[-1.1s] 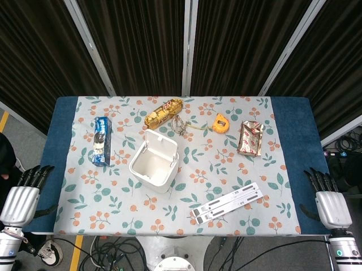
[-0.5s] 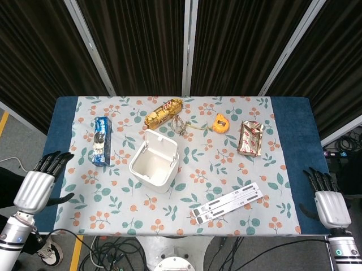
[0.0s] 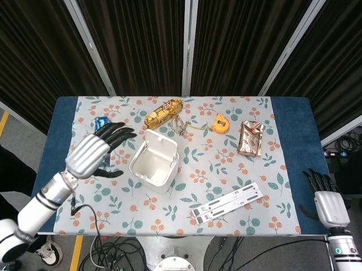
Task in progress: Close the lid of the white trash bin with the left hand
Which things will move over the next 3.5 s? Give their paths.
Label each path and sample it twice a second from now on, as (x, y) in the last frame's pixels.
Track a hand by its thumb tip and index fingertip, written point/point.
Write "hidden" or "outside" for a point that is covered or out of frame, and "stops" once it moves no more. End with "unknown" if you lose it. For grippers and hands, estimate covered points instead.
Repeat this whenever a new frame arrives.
white trash bin lid: (161, 145) (161, 145) (159, 147) (157, 153) (157, 159) stops
left hand: (123, 172)/(137, 135) (154, 164)/(173, 133) (158, 169)/(176, 140) (153, 180)/(169, 151) (146, 192)/(161, 163) (144, 198)/(158, 168) (144, 200)/(157, 171) (143, 200)/(156, 171)

